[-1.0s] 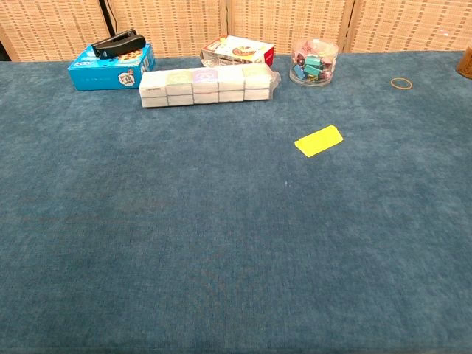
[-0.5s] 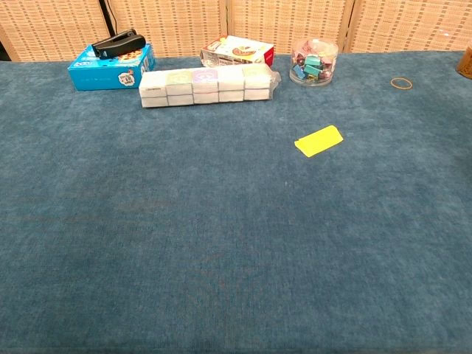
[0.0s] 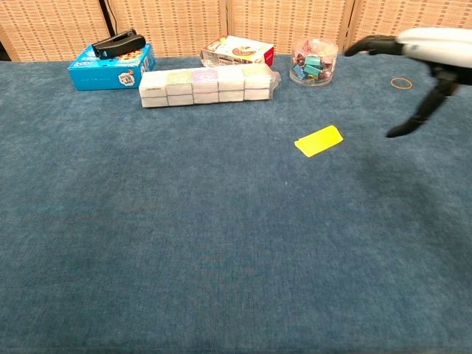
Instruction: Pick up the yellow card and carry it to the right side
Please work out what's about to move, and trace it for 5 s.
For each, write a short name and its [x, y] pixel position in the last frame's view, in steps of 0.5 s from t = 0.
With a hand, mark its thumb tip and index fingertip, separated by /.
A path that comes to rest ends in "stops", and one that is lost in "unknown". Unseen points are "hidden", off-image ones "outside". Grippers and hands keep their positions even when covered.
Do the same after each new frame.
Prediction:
five-fingered robot hand: [388, 135]/[346, 54] [327, 149]/[286, 81] [308, 157]/[271, 93] [299, 156]/[266, 93] [303, 158]/[268, 97] [305, 158]/[271, 97] [305, 147]/[273, 84] [305, 141]/[272, 79] [308, 153]/[274, 101] [309, 157]/[281, 117] [306, 156]/[282, 121]

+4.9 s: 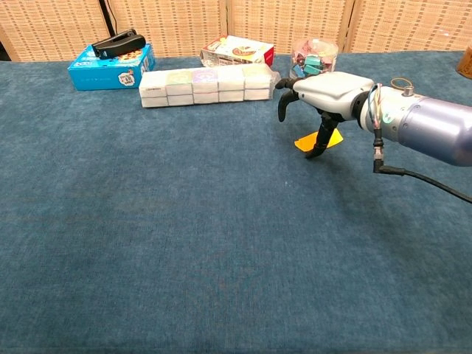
yellow card: [319, 139] [319, 139] [319, 139] [319, 139] [319, 139] [319, 139] [320, 138] [321, 137] [322, 138] [351, 110] [389, 66]
five-fingered robot hand: [307, 156]/[282, 120] [304, 155]/[282, 123] [303, 153]/[285, 126] [304, 152]/[293, 132] [305, 152]/[299, 139] [305, 151]/[302, 142] [306, 149]/[305, 143] [307, 148]/[307, 144] [310, 137]/[309, 134] [364, 94]/[360, 90] [403, 42]/[403, 37]

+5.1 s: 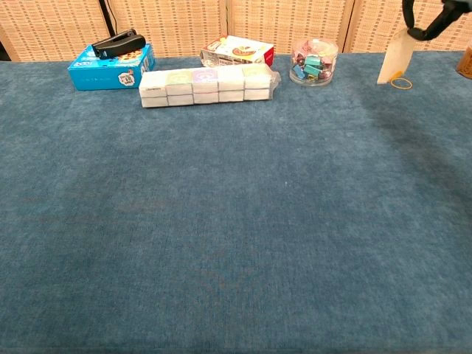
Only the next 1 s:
yellow card: [397, 57] [444, 66] hidden
five-fingered robot hand: [410, 32]/[410, 27] [463, 29]/[465, 24] outside

